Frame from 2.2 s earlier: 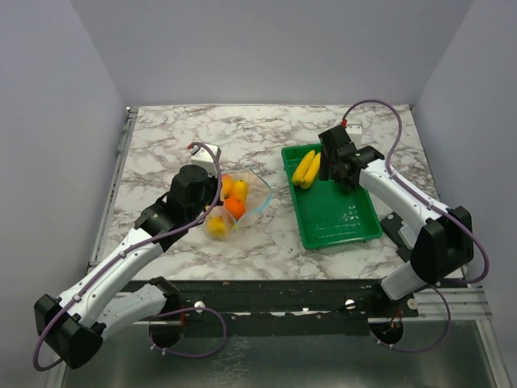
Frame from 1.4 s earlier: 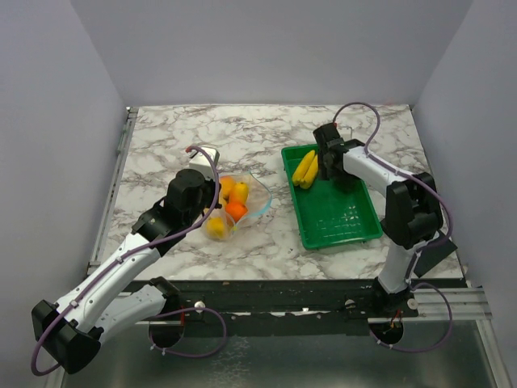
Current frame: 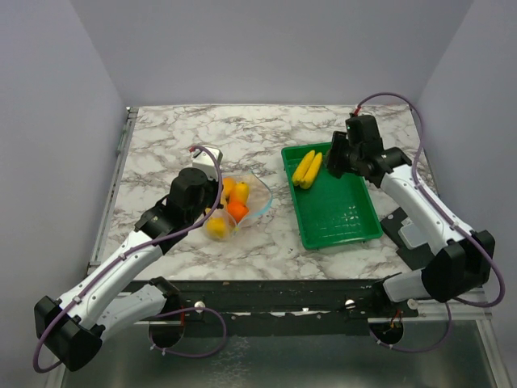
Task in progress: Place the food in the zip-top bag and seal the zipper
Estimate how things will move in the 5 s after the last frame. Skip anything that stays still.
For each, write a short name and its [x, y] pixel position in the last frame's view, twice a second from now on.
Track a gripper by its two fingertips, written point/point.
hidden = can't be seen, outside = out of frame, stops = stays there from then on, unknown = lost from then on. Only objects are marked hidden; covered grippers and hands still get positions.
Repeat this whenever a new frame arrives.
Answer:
green avocado: [333, 162] [310, 162] [280, 174] [253, 187] [245, 187] [247, 190] stops
robot's right gripper: [330, 162]/[346, 164] [306, 161]/[320, 162] [280, 177]/[290, 174] [246, 192]/[258, 187] [240, 191]/[254, 186] [241, 186]/[257, 181] [237, 184]/[261, 178] [259, 170]/[284, 165] [297, 164]/[325, 162] [322, 157]/[351, 159] [326, 155]/[353, 159]

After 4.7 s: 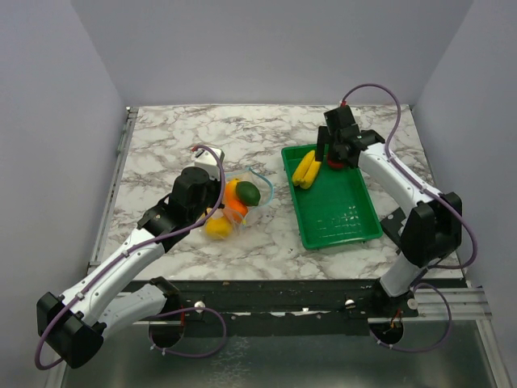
red apple: [337, 158] [337, 158] [337, 158] [336, 158] [336, 158] [333, 155] [311, 159] [274, 176] [248, 187] [237, 189] [235, 193]
robot's right gripper: [324, 157]/[352, 160] [327, 152]/[353, 156] [327, 152]/[351, 157] [327, 157]/[350, 163] [330, 157]/[346, 160] [331, 153]/[348, 158] [310, 155]/[326, 156] [273, 179]/[288, 174] [247, 193]/[261, 185] [234, 196]/[248, 188] [228, 200]/[248, 189]

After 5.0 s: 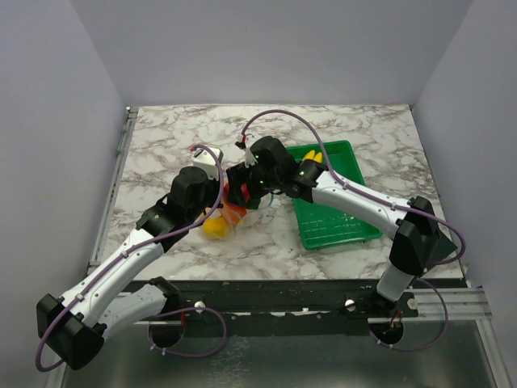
clear zip-top bag: [238, 203] [238, 203] [238, 203] [237, 203] [236, 203] [242, 195] [249, 195] [251, 205] [254, 199] stops
green avocado: [249, 197] [249, 198] [249, 198] [249, 198] [248, 197] [254, 185] [262, 183] [262, 192] [253, 187] [248, 189] [245, 189]
red apple: [235, 193] [238, 211] [238, 211] [238, 211] [238, 211] [238, 205] [241, 205] [240, 210] [242, 206] [241, 209] [238, 209]
round orange: [234, 211] hidden hidden hidden hidden [246, 206] [262, 205] [267, 213] [270, 207] [269, 209] [265, 209]
yellow lemon: [215, 227] [215, 227] [215, 227] [215, 227] [215, 227] [232, 221] [254, 225] [254, 231] [261, 226] [258, 228] [253, 227]
yellow mango: hidden [234, 191] [234, 191] [234, 191] [234, 190] [243, 179] [254, 178] [257, 192] [269, 182] [268, 188] [265, 189]
yellow-orange peach: hidden [228, 192] [228, 192] [228, 192] [228, 192] [229, 182] [244, 181] [251, 187] [256, 180] [254, 184] [253, 184]
robot's left gripper: [223, 185]/[223, 185] [223, 185]/[223, 185] [223, 185]/[223, 185] [223, 186]/[223, 186] [223, 186]/[223, 186] [217, 184]/[217, 184] [215, 189]/[215, 189] [223, 201]/[223, 201] [222, 201]/[222, 201] [222, 190]/[222, 190] [219, 197]/[219, 197]
robot's right gripper: [228, 200]/[248, 189] [233, 194]/[255, 183] [259, 199]/[280, 196] [262, 205]/[279, 206] [269, 204]/[269, 204] [271, 186]/[271, 186] [278, 177]/[278, 177] [279, 190]/[279, 190] [281, 193]/[281, 193] [279, 181]/[279, 181] [276, 188]/[276, 188]

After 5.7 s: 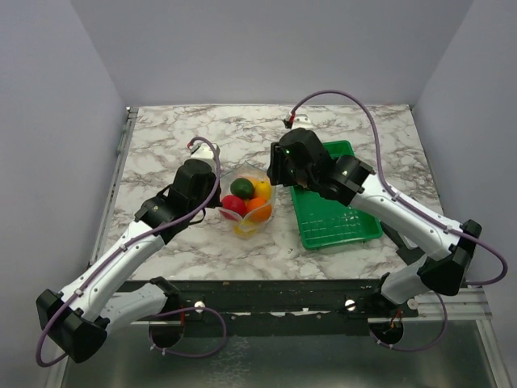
yellow banana bunch: hidden hidden [306, 170] [306, 170] [306, 170] [306, 171] [308, 167] [308, 156] [290, 154] [262, 166] [246, 182]
robot's right gripper: [269, 172]/[283, 170] [299, 163]/[315, 163] [296, 174]/[315, 175] [295, 181]/[313, 182] [296, 180]/[309, 182] [298, 181]/[304, 182] [305, 185]/[310, 186] [312, 176]/[317, 177] [297, 182]/[301, 182] [271, 194]/[274, 192] [261, 210]/[265, 208]

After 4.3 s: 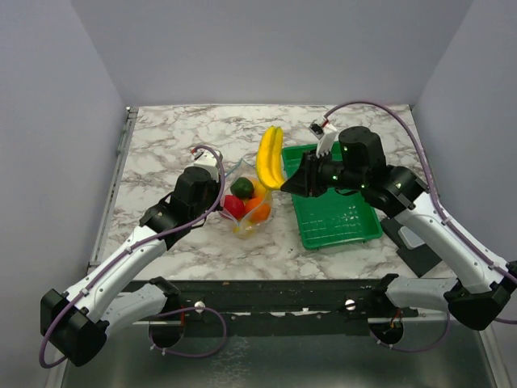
yellow banana bunch: [271, 159] [248, 176] [243, 192] [242, 196] [245, 192] [244, 188] [245, 188] [247, 190] [249, 190] stops
round orange: [258, 210] [258, 210] [258, 210] [258, 210] [258, 210] [260, 208] hidden [262, 207] [264, 205] [267, 203] hidden
robot's left gripper: [222, 191]/[222, 191] [222, 191]/[222, 191] [221, 191]/[221, 191] [221, 190]/[221, 190] [224, 190]/[224, 190] [228, 192]/[228, 192] [232, 192]/[232, 192] [233, 192]/[233, 192] [235, 191]/[235, 191] stops
robot's right gripper: [283, 188]/[287, 186] [263, 203]/[266, 201] [259, 217]/[263, 215] [256, 220]/[260, 219] [252, 212]/[256, 211] [248, 207]/[253, 207] [252, 211]/[256, 211] [254, 207]/[265, 207] [261, 195]/[276, 195] [258, 222]/[272, 220] [248, 227]/[263, 226]

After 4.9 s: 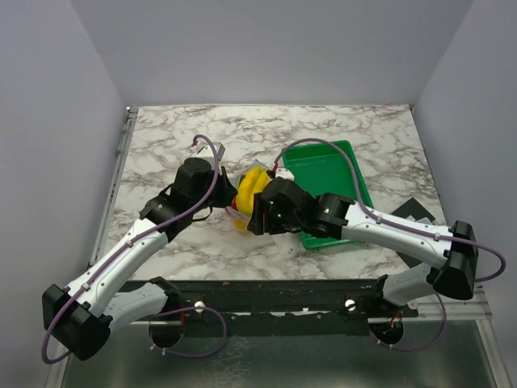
clear zip-top bag: [252, 195] [251, 195] [249, 196] [245, 203] [239, 211] [233, 217] [238, 222] [248, 226] [252, 228] stops
green avocado: [246, 183] [246, 183] hidden hidden hidden hidden hidden hidden hidden hidden [238, 244]
red apple: [242, 204] [241, 204] [240, 209] [237, 219] [235, 227] [232, 234] [240, 241] [253, 249] [258, 252] [259, 253] [263, 248]
yellow banana bunch: [252, 190] [252, 190] [249, 190] [244, 196] [237, 205] [228, 213] [232, 219] [239, 227] [243, 230] [245, 230] [250, 229]
round orange: hidden hidden [263, 205] hidden hidden [247, 226] [253, 226] [262, 226] [266, 226] [267, 226] [267, 220]
yellow lemon: [246, 221] [246, 222] [249, 226] [251, 236] [250, 241] [248, 244] [258, 245] [273, 246] [278, 247] [279, 249] [279, 242]
robot's left gripper: [238, 191]/[238, 191] [238, 191]/[238, 191] [235, 191]/[235, 191] [227, 192]/[227, 192] [214, 197]/[215, 197] [199, 206]/[202, 205] [191, 199]/[202, 197] [213, 180]/[226, 182] [232, 192]/[244, 198] [240, 202]/[240, 202] [239, 203]/[239, 203]
robot's right gripper: [249, 227]/[265, 226] [249, 224]/[258, 223] [256, 221]/[257, 221] [260, 215]/[260, 214] [255, 214]/[256, 214] [251, 217]/[251, 217] [273, 230]/[273, 230] [272, 225]/[272, 225] [274, 227]/[274, 226] [277, 228]/[277, 228] [287, 238]/[291, 218]

